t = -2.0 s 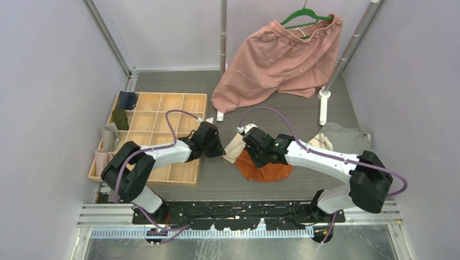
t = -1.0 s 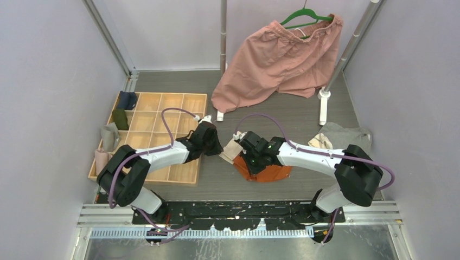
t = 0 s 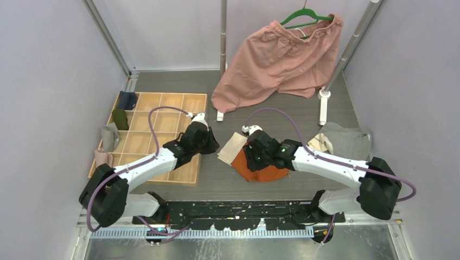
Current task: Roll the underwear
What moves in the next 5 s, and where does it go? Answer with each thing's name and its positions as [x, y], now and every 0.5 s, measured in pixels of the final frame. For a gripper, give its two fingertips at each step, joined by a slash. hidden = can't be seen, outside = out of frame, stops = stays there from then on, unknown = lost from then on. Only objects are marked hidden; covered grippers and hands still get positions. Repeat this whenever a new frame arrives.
robot's left gripper: [217, 146]/[219, 145] [231, 157]/[231, 157] [232, 156]/[232, 156] [228, 149]/[229, 149] [203, 153]/[215, 150] [201, 156]/[213, 151] [203, 156]/[214, 152] [203, 156]/[214, 152] [208, 155]/[219, 150] [216, 159]/[226, 153] [220, 158]/[228, 151]
robot's right gripper: [249, 166]/[254, 164] [276, 165]/[277, 165] [281, 159]/[283, 160] [275, 142]/[288, 145] [249, 161]/[261, 155] [243, 176]/[252, 166] [246, 179]/[252, 170] [250, 175]/[253, 172] [252, 173]/[252, 173] stops

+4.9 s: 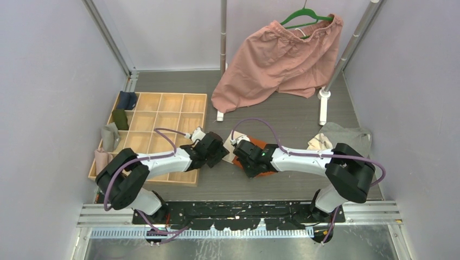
robot's left gripper: [220, 159]/[228, 152] [223, 154]/[225, 152] [220, 155]/[220, 154] [217, 150]/[218, 150] [226, 141]/[226, 141] [225, 139]/[225, 139] [226, 136]/[227, 136] [223, 133]/[230, 132] [224, 133]/[230, 132] [235, 135]/[237, 135] [233, 140]/[234, 140]
robot's right gripper: [249, 173]/[249, 173] [249, 174]/[249, 174] [248, 175]/[248, 175] [239, 178]/[239, 178] [244, 166]/[244, 166] [250, 158]/[250, 158] [252, 157]/[252, 157] [254, 157]/[254, 157] [256, 157]/[256, 157] stops

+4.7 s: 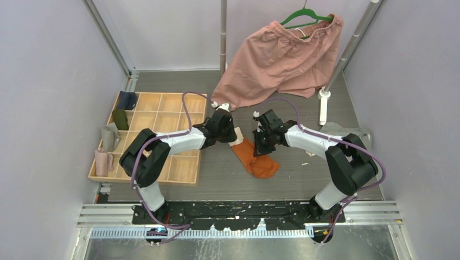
orange underwear with cream waistband: [254, 155] [254, 154] [254, 153] [254, 153] [254, 153] [252, 152] [249, 151] [248, 151] [246, 150] [248, 151] [251, 154]
robot's left gripper: [234, 137]/[236, 137] [232, 141]/[233, 141] [232, 140]/[233, 140] [231, 141]/[231, 141] [235, 143]/[235, 143] [232, 144]/[233, 144] [232, 132]/[232, 132] [249, 126]/[249, 126] [241, 131]/[241, 131] [233, 140]/[233, 140] [245, 164]/[245, 164]
robot's right gripper: [255, 155]/[255, 155] [254, 153]/[255, 153] [256, 149]/[260, 148] [253, 148]/[253, 148] [246, 158]/[246, 158] [260, 166]/[261, 166] [250, 162]/[250, 162] [244, 168]/[244, 168] [247, 168]/[247, 168] [262, 159]/[262, 159] [259, 145]/[259, 145]

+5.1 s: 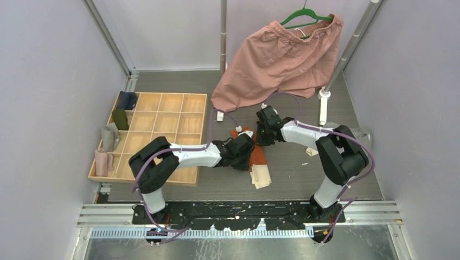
robot's left gripper: [247, 168]/[247, 168] [233, 164]/[233, 164] [256, 143]/[256, 143] [250, 149]/[250, 149] stops
robot's right gripper: [257, 144]/[257, 144] [267, 135]/[274, 136] [268, 158]/[276, 160] [266, 163]/[277, 166] [261, 174]/[271, 175] [263, 176]/[271, 177] [262, 178]/[269, 178] [263, 180]/[270, 180] [265, 181]/[270, 181] [267, 182]/[268, 182] [272, 181]/[272, 181]

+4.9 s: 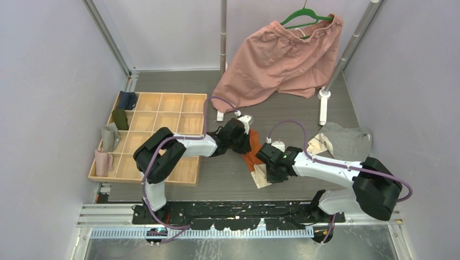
robot's left gripper: [250, 149]/[250, 149] [250, 149]/[250, 149] [250, 149]/[250, 149] [250, 149]/[250, 149] [247, 146]/[247, 146] [239, 144]/[240, 144] [239, 142]/[239, 142] stops
robot's right gripper: [272, 182]/[272, 182] [275, 179]/[275, 179] [279, 179]/[283, 179] [260, 171]/[268, 172] [256, 172]/[266, 172] [256, 174]/[265, 173] [254, 175]/[259, 174] [259, 175]/[259, 175] [263, 175]/[263, 175] [258, 177]/[260, 176] [253, 167]/[260, 166]

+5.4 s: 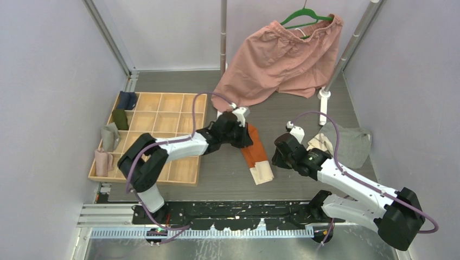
orange underwear with cream waistband: [255, 154] [255, 154] [249, 157] [243, 161] [240, 162] [240, 162] [240, 162] [240, 162] [240, 162] [237, 158] [237, 159]
robot's left gripper: [252, 143]/[252, 143] [254, 153]/[254, 153] [246, 157]/[246, 157] [237, 162]/[237, 162] [238, 157]/[239, 158] [237, 168]/[238, 169] [239, 170]/[240, 170] [239, 169]/[240, 170] [238, 168]/[238, 169] [234, 164]/[235, 165] [237, 167]/[238, 167]
robot's right gripper: [273, 159]/[278, 160] [273, 163]/[278, 164] [270, 165]/[277, 166] [262, 167]/[272, 168] [267, 140]/[283, 140] [271, 143]/[287, 132] [269, 154]/[278, 137] [266, 173]/[266, 154] [259, 182]/[254, 166] [258, 185]/[252, 171] [256, 185]/[250, 171]

